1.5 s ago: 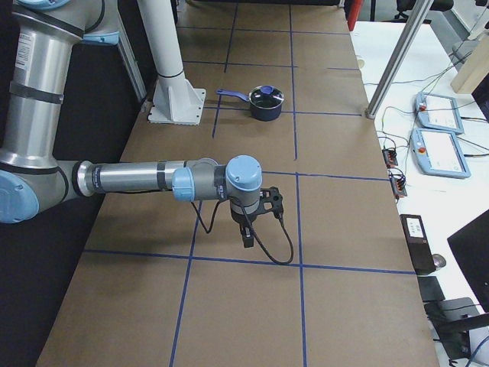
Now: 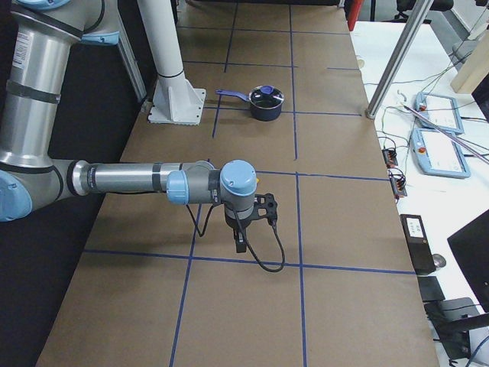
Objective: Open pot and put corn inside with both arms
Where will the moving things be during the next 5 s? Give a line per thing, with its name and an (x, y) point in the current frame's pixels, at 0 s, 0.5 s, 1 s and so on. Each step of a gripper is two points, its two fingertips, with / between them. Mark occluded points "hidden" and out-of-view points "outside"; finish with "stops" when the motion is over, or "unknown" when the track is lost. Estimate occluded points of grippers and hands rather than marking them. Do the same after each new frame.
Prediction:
glass lid with blue knob: (267, 96) (267, 96) (267, 96) (267, 96) (267, 96) (267, 96) (267, 96) (267, 96) (267, 94) (268, 92) (268, 86)
robot's left gripper: outside outside (265, 2)/(261, 7) (263, 26)/(261, 31) (252, 62)/(251, 69) (260, 76)/(255, 84) (263, 81)/(256, 90) (267, 87)/(260, 97) (267, 90)/(261, 99) (267, 92)/(262, 99) (269, 78)/(265, 84)

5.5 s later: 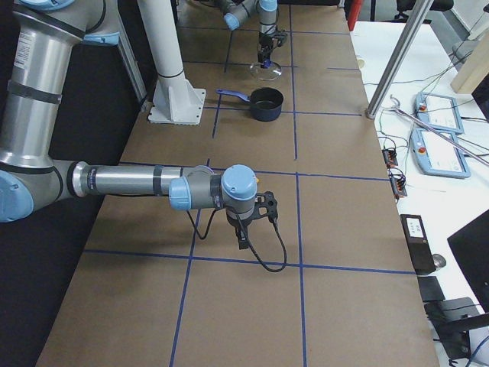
yellow corn cob: (243, 181) hidden hidden hidden (243, 181) (243, 181) (242, 180) (245, 167) (252, 133) (260, 98) (261, 95)
robot's left gripper: (266, 66)/(261, 72) (262, 67)/(258, 72) (262, 68)/(258, 74) (265, 59)/(260, 67) (264, 46)/(261, 54) (264, 45)/(261, 53) (264, 45)/(261, 52) (266, 34)/(262, 41) (265, 10)/(261, 17) (264, 6)/(260, 13) (264, 5)/(260, 12)
robot's right gripper: (238, 218)/(242, 244) (238, 215)/(243, 240) (242, 208)/(247, 233) (253, 183)/(254, 204) (249, 169)/(249, 187) (243, 171)/(243, 189) (241, 177)/(242, 190) (246, 159)/(246, 166) (259, 112)/(257, 119) (260, 96)/(258, 101) (261, 96)/(259, 101)

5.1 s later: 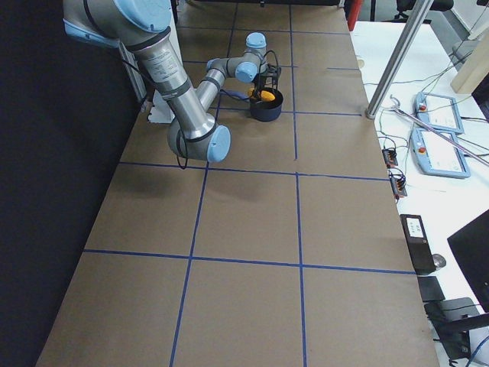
robot's left gripper: (264, 5)/(260, 12) (263, 5)/(259, 12) (263, 1)/(258, 7) outside/(257, 6) outside/(255, 4) outside/(254, 1) stops
robot's right gripper: (262, 96)/(259, 101) (266, 95)/(261, 106) (269, 121)/(264, 137) (257, 179)/(258, 201) (243, 215)/(246, 241) (241, 219)/(244, 245) stops

